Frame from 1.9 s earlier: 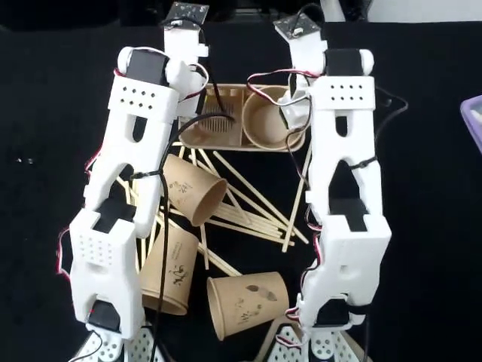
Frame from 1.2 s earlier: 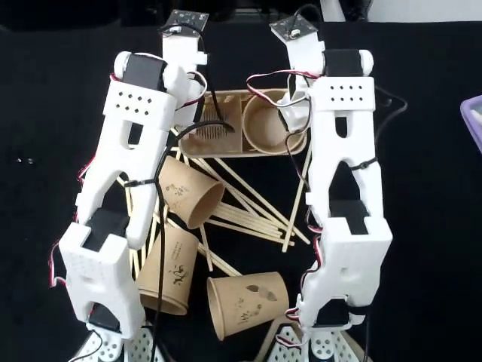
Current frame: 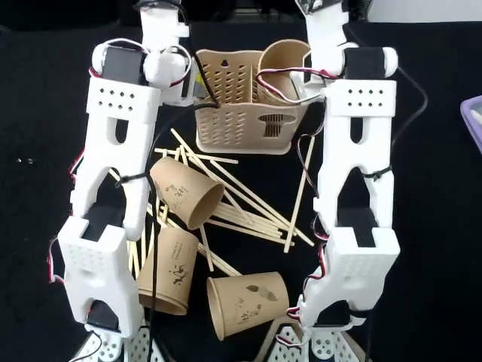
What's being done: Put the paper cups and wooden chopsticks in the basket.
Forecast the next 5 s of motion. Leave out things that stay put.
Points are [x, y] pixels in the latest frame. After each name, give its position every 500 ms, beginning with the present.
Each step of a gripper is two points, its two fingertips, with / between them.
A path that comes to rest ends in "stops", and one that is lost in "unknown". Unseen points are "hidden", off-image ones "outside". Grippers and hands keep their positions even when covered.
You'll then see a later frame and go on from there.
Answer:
brown paper cup: [187, 192] [187, 192] [187, 192] [187, 192] [187, 192] [187, 192] [187, 192] [186, 192] [178, 191] [160, 198] [176, 199]
brown paper cup: [166, 272] [166, 272] [166, 272] [166, 272] [166, 272] [166, 272] [166, 272] [166, 272] [164, 272] [167, 280] [167, 282]
wooden chopstick: [137, 198] [137, 198] [137, 198] [137, 198] [137, 198] [137, 198] [137, 198] [137, 198] [137, 198] [125, 193] [122, 192]
wooden chopstick: [197, 209] [197, 209] [197, 209] [197, 209] [197, 209] [197, 209] [197, 209] [197, 209] [188, 211] [171, 212] [167, 212]
left gripper: [203, 81]/[191, 87] [210, 77]/[190, 84] [214, 67]/[187, 76] [181, 62]/[150, 73] [133, 97]/[102, 109] [131, 171]/[102, 179] [132, 204]/[104, 207] [132, 204]/[104, 207] [132, 205]/[104, 208] [130, 206]/[102, 209] [128, 206]/[100, 209]
right gripper: [307, 74]/[317, 72] [299, 75]/[313, 72] [294, 69]/[313, 66] [300, 62]/[325, 59] [288, 98]/[312, 89] [238, 183]/[253, 160] [205, 217]/[224, 190] [194, 208]/[206, 183] [188, 204]/[197, 182] [177, 204]/[183, 194] [195, 199]/[201, 192]

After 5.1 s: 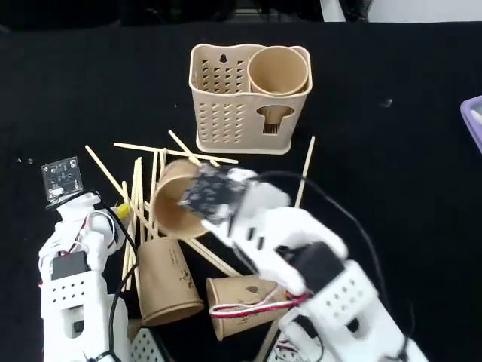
brown paper cup: [182, 199] [265, 189] [271, 94] [269, 49] [271, 42] [285, 40] [281, 70] [278, 79] stops
left gripper: [127, 206]/[99, 209] [127, 206]/[99, 209] [127, 206]/[99, 209] [127, 206]/[99, 209] [127, 206]/[99, 209] [127, 206]/[99, 209] [128, 208]/[100, 211] [129, 210]/[101, 212] [129, 210]/[101, 213] [109, 208]/[82, 215] [85, 205]/[57, 217]
right gripper: [200, 198]/[206, 191] [283, 183]/[291, 178] [295, 91]/[304, 85] [294, 48]/[302, 44] [293, 43]/[301, 42] [305, 40]/[313, 41] [309, 44]/[327, 44] [316, 62]/[340, 60] [296, 131]/[322, 124] [247, 220]/[263, 202] [194, 311]/[197, 281]

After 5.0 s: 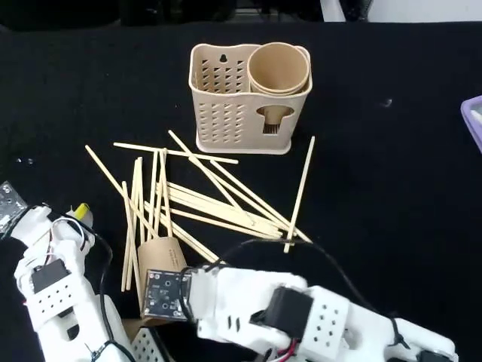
brown paper cup: [167, 282] [156, 284] [166, 281] [174, 274] [210, 210] [246, 146] [258, 119] [269, 92] [279, 71] stops
wooden chopstick: [167, 212] [171, 213] [175, 213] [181, 213] [168, 218] [154, 222] stops
right gripper: [194, 311]/[197, 281] [179, 311]/[186, 287] [179, 314]/[186, 303] [188, 294]/[194, 286] [232, 215]/[241, 206] [276, 136]/[287, 127] [281, 110]/[294, 102] [287, 84]/[301, 78] [286, 78]/[302, 73] [261, 154]/[278, 143] [235, 230]/[254, 212]

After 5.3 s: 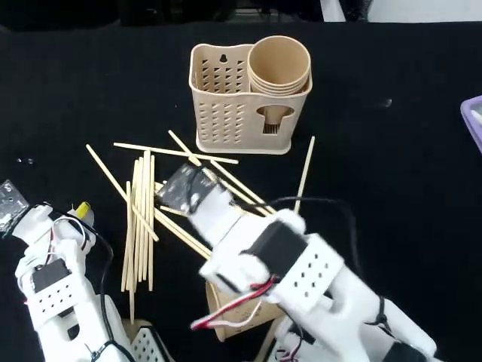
brown paper cup: [247, 304] [247, 304] [249, 303] [262, 293] [298, 262] [317, 241] [337, 220] [352, 199] [351, 178] [349, 157] [311, 101]
right gripper: [220, 275]/[240, 254] [215, 298]/[230, 273] [220, 290]/[226, 279] [236, 277]/[243, 267] [285, 246]/[293, 240] [315, 231]/[324, 227] [345, 216]/[354, 215] [370, 199]/[379, 200] [372, 176]/[383, 176] [375, 154]/[386, 152] [335, 99]/[345, 96]

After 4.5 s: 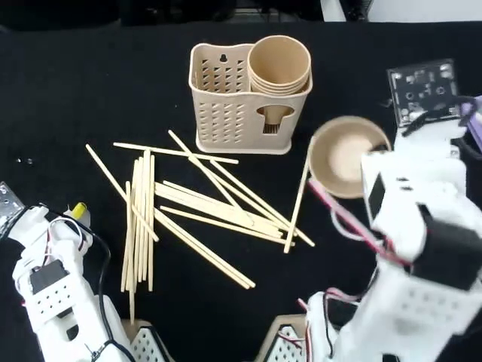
brown paper cup: [349, 157] [311, 101] [273, 46] [279, 36] [285, 45] [283, 59] [279, 65] stops
wooden chopstick: [300, 195] [300, 195] [300, 195] [300, 195] [300, 195] [300, 195] [300, 195] [300, 195] [299, 195] [295, 199] [287, 209]
right gripper: [375, 154]/[386, 152] [335, 99]/[345, 96] [294, 44]/[304, 39] [296, 37]/[306, 35] [306, 45]/[318, 44] [319, 64]/[338, 64] [314, 122]/[340, 118] [296, 188]/[324, 180] [285, 217]/[308, 210] [283, 221]/[300, 216] [280, 222]/[293, 216]

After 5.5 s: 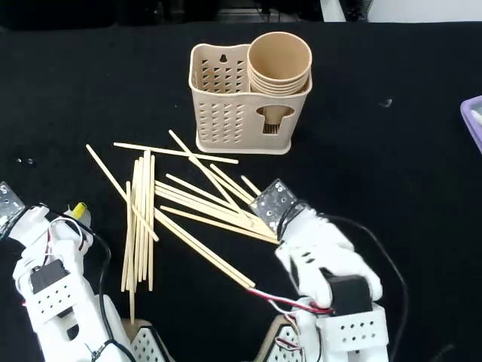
wooden chopstick: [280, 219] [258, 212] [259, 211] [261, 209] [264, 207] [265, 207] [267, 209] [269, 208] [269, 203] [270, 198] [270, 198]
wooden chopstick: [212, 178] [212, 178] [212, 178] [211, 178] [209, 181] [206, 188] [209, 192] stops
wooden chopstick: [262, 207] [262, 207] [262, 207] [262, 207] [260, 206] [259, 206] [267, 212] [272, 216] stops
right gripper: [277, 223]/[286, 216] [260, 222]/[269, 215] [265, 225]/[277, 216] [268, 230]/[284, 219] [265, 224]/[284, 211] [267, 220]/[284, 208] [273, 224]/[288, 212] [279, 224]/[291, 215] [283, 220]/[291, 212] [274, 212]/[283, 204] [260, 205]/[273, 196]

